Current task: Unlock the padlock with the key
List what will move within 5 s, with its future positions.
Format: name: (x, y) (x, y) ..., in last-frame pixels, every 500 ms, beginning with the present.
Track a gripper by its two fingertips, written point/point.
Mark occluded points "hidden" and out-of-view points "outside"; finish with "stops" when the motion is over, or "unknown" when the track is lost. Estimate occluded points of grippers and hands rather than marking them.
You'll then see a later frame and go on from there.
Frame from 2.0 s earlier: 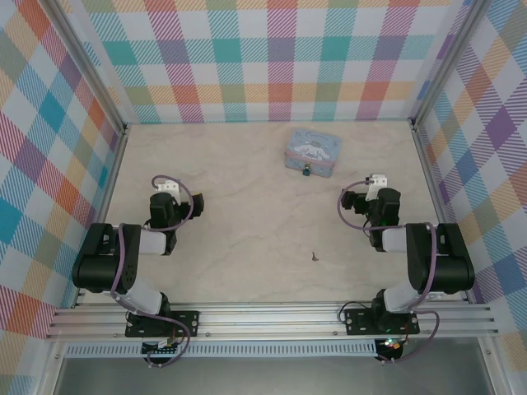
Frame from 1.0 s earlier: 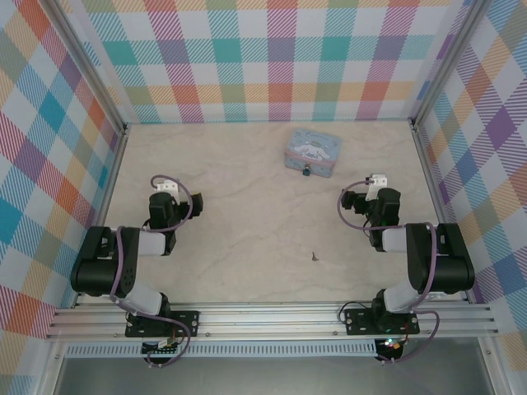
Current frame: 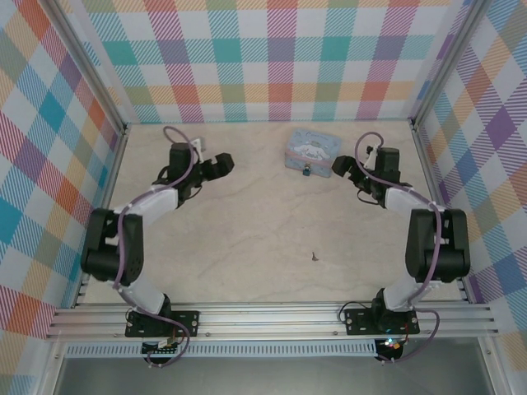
light blue tin box: (312, 152) (312, 152) (311, 153) (305, 156) (299, 161) (283, 178) (268, 196) stops
small padlock: (306, 170) (306, 170) (305, 171) (300, 175) (294, 180) (276, 198) (259, 216) stops
robot's left gripper: (209, 167)/(230, 160) (257, 149)/(275, 145) (286, 145)/(303, 142) (288, 145)/(304, 143) (276, 159)/(293, 157) (256, 176)/(274, 174) (244, 190)/(264, 187) (231, 176)/(254, 172) (222, 196)/(244, 192) stops
robot's right gripper: (336, 164)/(355, 176) (329, 153)/(345, 167) (325, 152)/(336, 163) (321, 153)/(331, 164) (310, 160)/(321, 169) (286, 187)/(299, 194) (274, 205)/(290, 210) (288, 209)/(310, 210) (306, 248)/(323, 249) (306, 256)/(320, 257) (310, 258)/(319, 258)

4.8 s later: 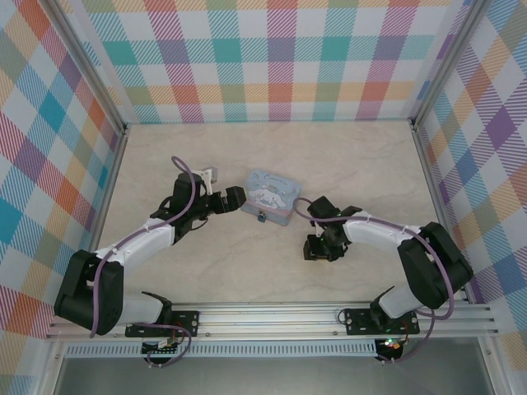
small metal key: (315, 258) (315, 258) (313, 258) (312, 258) hidden hidden hidden hidden (254, 198) (255, 199) (256, 185)
robot's left gripper: (222, 198)/(243, 193) (222, 198)/(243, 194) (222, 198)/(243, 194) (222, 198)/(243, 194) (225, 198)/(243, 190) (241, 205)/(245, 185) (249, 203)/(245, 184) (255, 202)/(252, 189) (255, 200)/(253, 189) (254, 195)/(253, 194) (254, 184)/(254, 184)
robot's right gripper: (308, 258)/(319, 258) (315, 258)/(318, 258) (314, 257)/(316, 257) (313, 255)/(313, 255) (309, 246)/(310, 246) (292, 205)/(293, 205) (268, 185)/(268, 185) (255, 187)/(255, 187) (253, 189)/(254, 189) (256, 193)/(256, 193) (259, 196)/(266, 196)

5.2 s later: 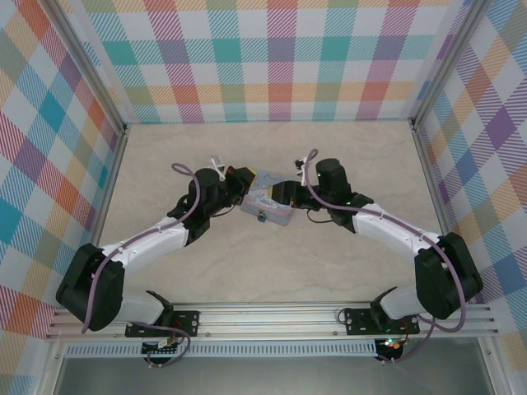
small metal key: (256, 177) (267, 173) (268, 172) (268, 172) (268, 172) (267, 173) (267, 176) (266, 180) (265, 185) stops
robot's left gripper: (256, 173)/(256, 173) (266, 169)/(266, 169) (268, 167)/(268, 167) (268, 166)/(268, 166) (268, 166)/(268, 166) (268, 166)/(268, 166) (267, 166)/(269, 165) (246, 164)/(254, 157) (254, 174)/(260, 172) (263, 181)/(267, 181) (266, 181)/(266, 181)
robot's right gripper: (268, 193)/(276, 195) (265, 183)/(267, 185) (271, 182)/(273, 183) (269, 181)/(270, 182) (269, 179)/(269, 180) (266, 176)/(266, 176) (265, 175)/(266, 175) (270, 185)/(270, 185) (271, 191)/(271, 191) (267, 194)/(267, 194) (266, 191)/(266, 191)

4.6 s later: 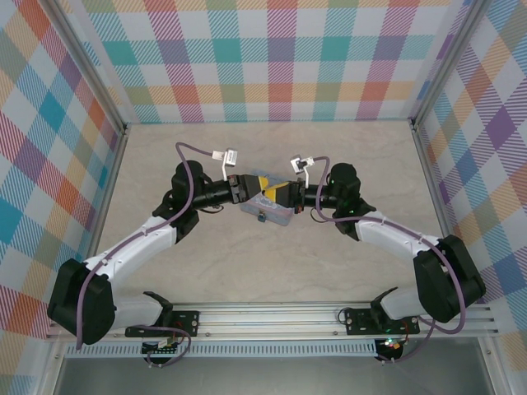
small metal key: (263, 190) (263, 187) (263, 185) (263, 186) (263, 185) (263, 185) (263, 186) (269, 197) (273, 203) (273, 200) (273, 199)
robot's left gripper: (264, 182)/(268, 182) (266, 181)/(267, 181) (266, 178)/(266, 178) (266, 177)/(266, 177) (266, 177)/(266, 177) (266, 177)/(266, 177) (265, 177)/(266, 177) (243, 179)/(255, 179) (233, 215)/(248, 211) (239, 217)/(254, 213) (244, 222)/(259, 220)
robot's right gripper: (266, 193)/(266, 193) (266, 190)/(266, 189) (263, 188)/(263, 186) (264, 192)/(265, 191) (264, 191)/(265, 190) (265, 189)/(265, 188) (265, 188)/(265, 188) (273, 200)/(273, 200) (275, 204)/(276, 204) (274, 197)/(275, 197) (275, 200)/(276, 200)

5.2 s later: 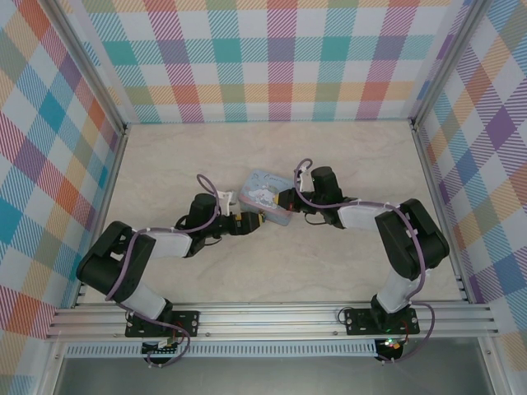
small metal key: (273, 199) (273, 199) (273, 199) (275, 198) (276, 198) (276, 198) (281, 203) (288, 214) (286, 227) (282, 228) (279, 224)
robot's left gripper: (247, 219)/(261, 219) (255, 217)/(268, 219) (257, 215)/(269, 217) (261, 214)/(269, 215) (264, 213)/(271, 214) (267, 213)/(272, 214) stops
robot's right gripper: (276, 200)/(276, 200) (276, 200)/(276, 200) (276, 200)/(276, 200) (276, 200)/(277, 200) (277, 200)/(277, 200) (277, 200)/(277, 200) (280, 202)/(280, 202) (295, 218)/(296, 218) (288, 233)/(288, 233) (283, 229)/(283, 229) (281, 224)/(281, 224)

